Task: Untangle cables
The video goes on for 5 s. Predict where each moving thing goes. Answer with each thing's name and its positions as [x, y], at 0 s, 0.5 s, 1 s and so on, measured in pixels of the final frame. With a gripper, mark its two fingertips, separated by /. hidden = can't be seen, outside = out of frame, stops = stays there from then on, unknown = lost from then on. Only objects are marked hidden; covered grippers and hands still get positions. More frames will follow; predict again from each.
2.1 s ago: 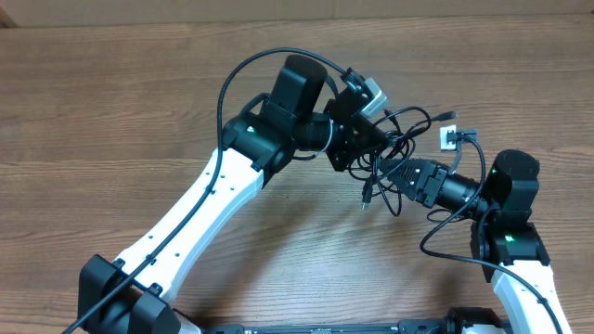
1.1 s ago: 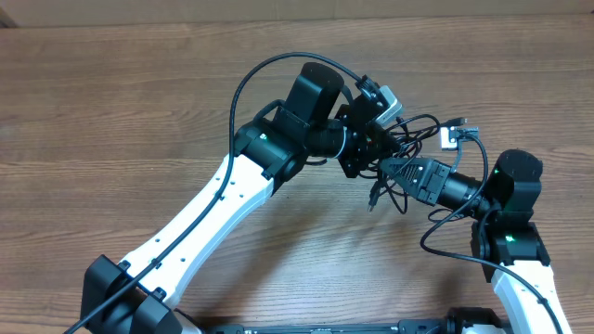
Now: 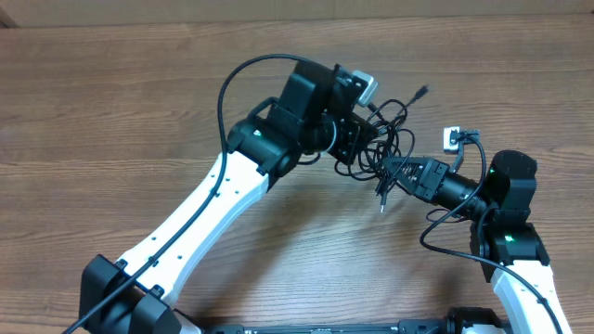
tangled black cable bundle: [381, 148] [373, 157] [377, 167] [363, 181] [369, 171] [369, 164] [369, 158] [378, 165] [384, 161] [386, 158] [377, 157]
robot's left gripper: [373, 130]/[373, 130] [355, 148]/[355, 148] [349, 165]/[349, 165] [342, 178]/[342, 178] [360, 144]/[360, 144] [337, 143]/[337, 143] [355, 146]/[356, 146] [367, 155]/[367, 155] [376, 151]/[376, 151] [377, 148]/[377, 149] [365, 149]/[365, 149]
robot's right gripper: [386, 162]/[387, 162] [393, 164]/[393, 164] [412, 165]/[412, 165] [440, 162]/[440, 162] [403, 159]/[405, 160] [399, 160]/[404, 161] [384, 175]/[393, 169] [386, 173]/[395, 168] [387, 173]/[397, 169] [390, 170]/[390, 170] [384, 169]/[384, 169]

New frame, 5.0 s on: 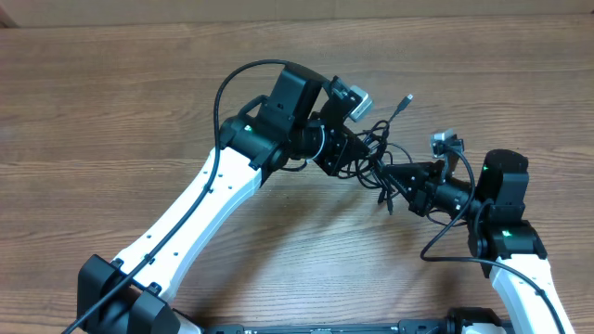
tangled black cable bundle: [377, 157] [382, 166] [384, 166] [378, 154] [385, 156] [385, 155] [380, 155] [386, 148] [394, 145] [399, 153] [384, 171]
robot's left gripper: [365, 149]/[365, 149] [376, 167]/[376, 167] [371, 164]/[371, 164] [371, 148]/[371, 148] [379, 149]/[379, 149] [375, 154]/[375, 154] [361, 159]/[361, 159] [360, 158]/[360, 158] [366, 158]/[366, 158] [374, 166]/[375, 166] [378, 173]/[378, 173]
robot's right gripper: [384, 169]/[384, 169] [384, 160]/[384, 160] [387, 159]/[391, 157] [383, 171]/[396, 164] [377, 173]/[383, 169] [382, 167]/[382, 167] [383, 161]/[383, 160] [390, 151]/[390, 151] [393, 142]/[393, 142] [399, 132]/[399, 132] [408, 124]/[408, 124]

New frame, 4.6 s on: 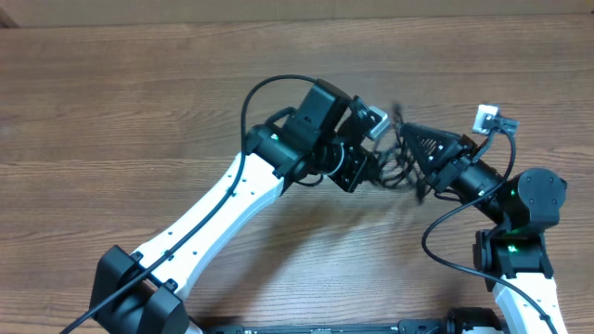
tangled black cable bundle: [395, 163] [380, 174] [363, 168] [371, 158] [371, 157] [371, 156] [371, 153] [373, 150] [385, 147] [392, 148] [383, 154]
robot's left gripper: [377, 170]/[377, 171] [376, 172]/[376, 172] [350, 154]/[350, 154] [365, 148]/[366, 149] [366, 147]/[367, 147] [368, 145]/[368, 146] [362, 151]/[363, 152] [359, 154]/[360, 154] [359, 156]/[359, 156] [367, 162]/[367, 162] [364, 164]/[364, 164]
robot's right gripper: [404, 125]/[404, 125] [404, 130]/[407, 130] [390, 155]/[402, 151] [381, 162]/[388, 159] [376, 166]/[381, 162] [370, 169]/[370, 169] [371, 161]/[371, 161] [379, 146]/[379, 146] [395, 137]/[395, 137] [402, 128]/[402, 128] [409, 113]/[409, 113]

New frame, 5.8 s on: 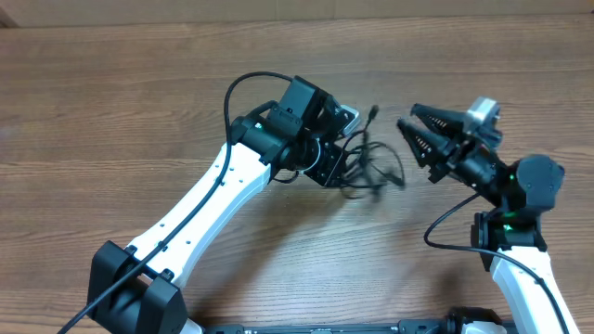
tangled black cable bundle: [367, 165] [354, 159] [360, 150] [370, 148] [376, 153] [382, 156] [380, 157] [377, 157] [376, 157] [380, 156] [360, 159]
robot's left gripper: [343, 166]/[343, 166] [337, 159]/[337, 160] [346, 147]/[346, 147] [366, 154]/[366, 154] [369, 162]/[369, 162] [377, 160]/[377, 160] [365, 159]/[365, 159] [356, 158]/[356, 158] [353, 160]/[353, 160] stops
robot's right gripper: [401, 120]/[412, 107] [384, 147]/[406, 130] [378, 171]/[390, 161] [374, 178]/[389, 166] [377, 171]/[392, 160] [377, 169]/[383, 164] [378, 166]/[378, 166] [375, 161]/[375, 161] [375, 156]/[375, 156] [386, 146]/[386, 146] [390, 137]/[390, 137]

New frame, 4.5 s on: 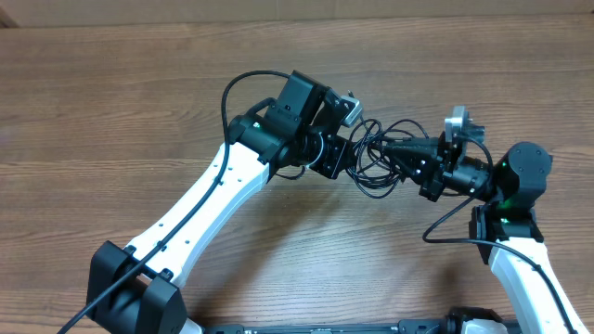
tangled black cable bundle: [380, 156] [360, 159] [358, 160] [368, 158] [377, 157] [379, 158] [379, 160] [373, 163] [368, 161] [361, 171] [369, 164]
robot's left gripper: [353, 160]/[353, 160] [351, 162]/[351, 162] [350, 162]/[350, 162] [365, 162]/[365, 162] [371, 161]/[371, 161] [376, 164]/[376, 164] [380, 163]/[380, 164] [359, 167]/[359, 167] [353, 166]/[354, 166] [351, 171]/[351, 172] [367, 171]/[367, 171]
robot's right gripper: [386, 146]/[386, 146] [390, 137]/[390, 137] [386, 150]/[386, 150] [382, 161]/[382, 161] [373, 165]/[379, 157] [376, 163]/[380, 157] [374, 161]/[375, 161] [375, 157]/[375, 157] [370, 166]/[378, 149] [387, 162]/[402, 142] [422, 160]/[432, 147]

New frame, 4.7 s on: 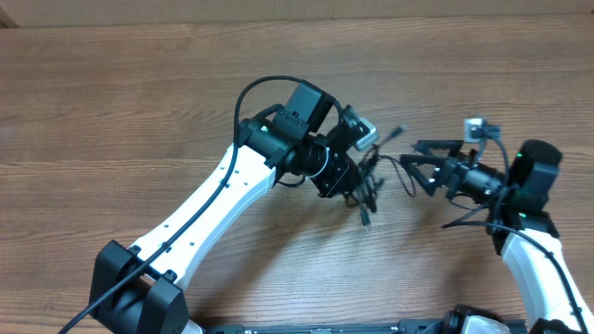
tangled black cable bundle: [369, 177] [368, 158] [367, 139] [378, 132] [384, 126] [384, 123] [385, 124] [383, 138] [378, 155] [369, 153] [358, 154]
robot's left gripper: [361, 181]/[361, 181] [344, 149]/[344, 149] [341, 143]/[341, 143] [354, 141]/[354, 141] [357, 133]/[357, 134] [359, 131]/[359, 131] [356, 127]/[356, 127] [315, 135]/[316, 135] [297, 148]/[297, 148] [256, 145]/[256, 145] [254, 139]/[254, 139]
robot's right gripper: [404, 158]/[419, 143] [422, 160]/[432, 147] [426, 154]/[428, 153] [412, 147]/[408, 154] [401, 143]/[397, 149] [394, 143]/[393, 144] [405, 140]/[405, 140] [435, 144]/[435, 144] [433, 149]/[433, 149] [444, 149]/[444, 150] [448, 145]/[449, 154]

